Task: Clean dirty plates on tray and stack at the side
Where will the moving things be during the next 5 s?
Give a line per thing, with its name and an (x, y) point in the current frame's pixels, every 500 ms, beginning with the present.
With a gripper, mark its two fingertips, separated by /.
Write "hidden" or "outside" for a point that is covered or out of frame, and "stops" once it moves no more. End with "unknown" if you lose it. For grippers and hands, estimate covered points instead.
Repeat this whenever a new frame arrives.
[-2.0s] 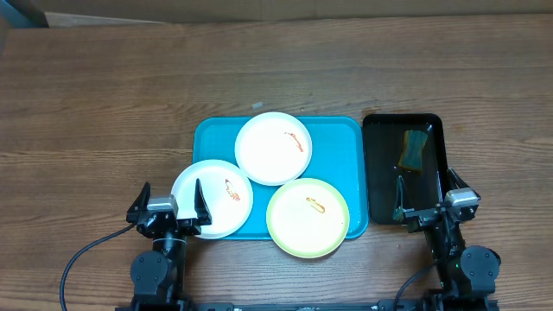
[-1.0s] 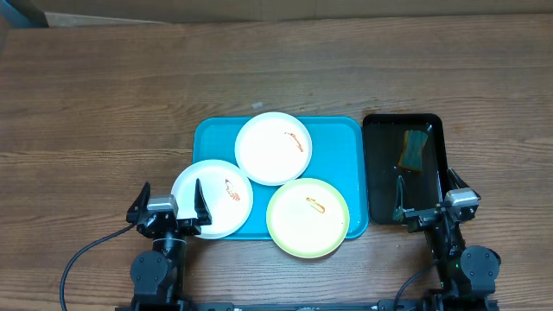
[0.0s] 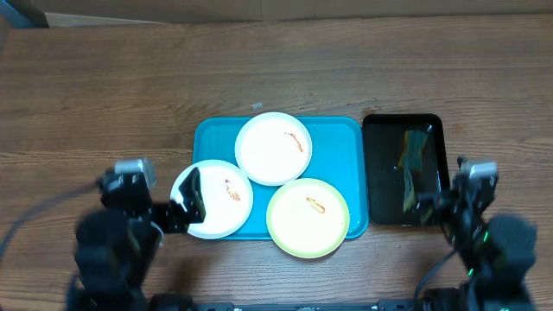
white plate: (273, 149) (273, 149) (273, 149) (273, 149) (281, 134) (286, 135) (287, 136) (287, 142) (287, 151) stops
yellow-green plate: (308, 218) (308, 218) (308, 218) (308, 218) (308, 219) (308, 219) (308, 219) (310, 224) (313, 232) stops
green and yellow sponge: (413, 150) (413, 150) (413, 150) (413, 150) (413, 150) (413, 150) (413, 150) (413, 150) (413, 150) (412, 155) (411, 162)
robot's left gripper: (145, 174)/(195, 170) (177, 123)/(205, 116) (219, 130)/(235, 125) (229, 135)/(241, 134) (243, 134)/(246, 134) (248, 128)/(262, 130) (247, 146)/(256, 146) (249, 151)/(251, 151) stops
robot's right gripper: (406, 167)/(455, 159) (383, 122)/(423, 121) (390, 121)/(420, 129) (386, 129)/(416, 138) (391, 131)/(421, 139) (393, 132)/(423, 140) (394, 132)/(424, 141) (396, 132)/(427, 141) (394, 140)/(426, 148) (403, 163)/(414, 166) (397, 147)/(430, 156)

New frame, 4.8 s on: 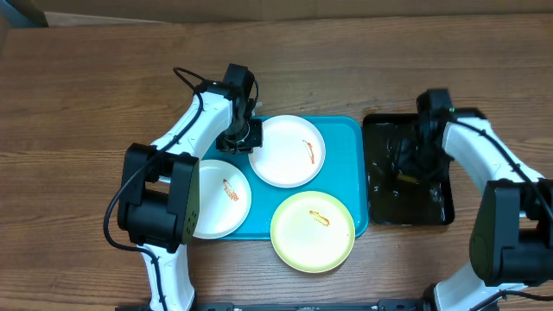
green and yellow sponge: (410, 162) (411, 162) (411, 161) (410, 161) (410, 160) (409, 159) (410, 156) (412, 151) (400, 150) (342, 135) (320, 144)
robot's right gripper: (398, 171)/(423, 178) (399, 156)/(425, 163) (396, 150)/(425, 159) (395, 146)/(428, 156) (406, 154)/(416, 157) (409, 159)/(410, 159) (410, 142)/(410, 142) (410, 148)/(410, 148) (397, 148)/(397, 148) (340, 122)/(341, 122) (315, 139)/(315, 139)

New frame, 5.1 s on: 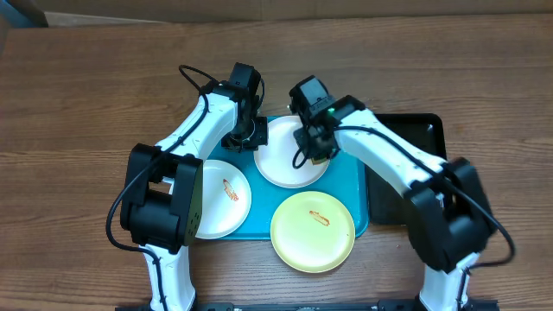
green and yellow sponge: (317, 147) (319, 154) (300, 156) (304, 150) (307, 146) (303, 147) (306, 130) (382, 140) (409, 160) stops
robot's right gripper: (316, 144)/(316, 144) (317, 152)/(317, 152) (296, 157)/(297, 157) (298, 135)/(298, 135) (307, 149)/(308, 149) (299, 151)/(299, 151) (293, 130)/(293, 130) (402, 141)/(402, 141) (401, 158)/(415, 162) (433, 111)/(467, 129) (464, 110)/(499, 135)

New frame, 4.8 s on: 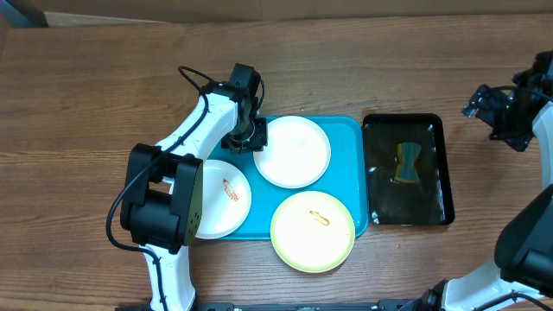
white plate: (292, 152) (294, 152) (300, 114) (325, 73) (373, 94) (397, 104) (346, 98) (241, 93) (152, 104) (116, 126) (118, 126)
robot's left gripper: (250, 149)/(259, 148) (254, 153)/(264, 153) (258, 148)/(258, 148) (289, 72)/(290, 72) (357, 106)/(357, 106) (381, 87)/(381, 87) (367, 106)/(367, 107) (245, 83)/(245, 83) (88, 116)/(88, 116) (84, 144)/(86, 142) (93, 152)/(113, 132)

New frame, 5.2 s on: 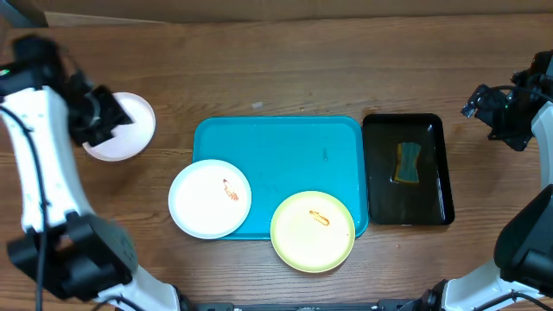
yellow-green plate: (313, 232) (313, 232) (313, 232) (313, 232) (312, 224) (312, 205) (311, 186) (310, 173) stops
robot's left gripper: (124, 132)/(139, 121) (243, 164)/(243, 164) (256, 200)/(272, 201) (266, 214)/(279, 216) (266, 232)/(272, 233) (274, 227)/(274, 227) (267, 202)/(267, 202) (263, 162)/(275, 162) (260, 172)/(273, 171) (266, 184)/(277, 182) (269, 185)/(276, 184)

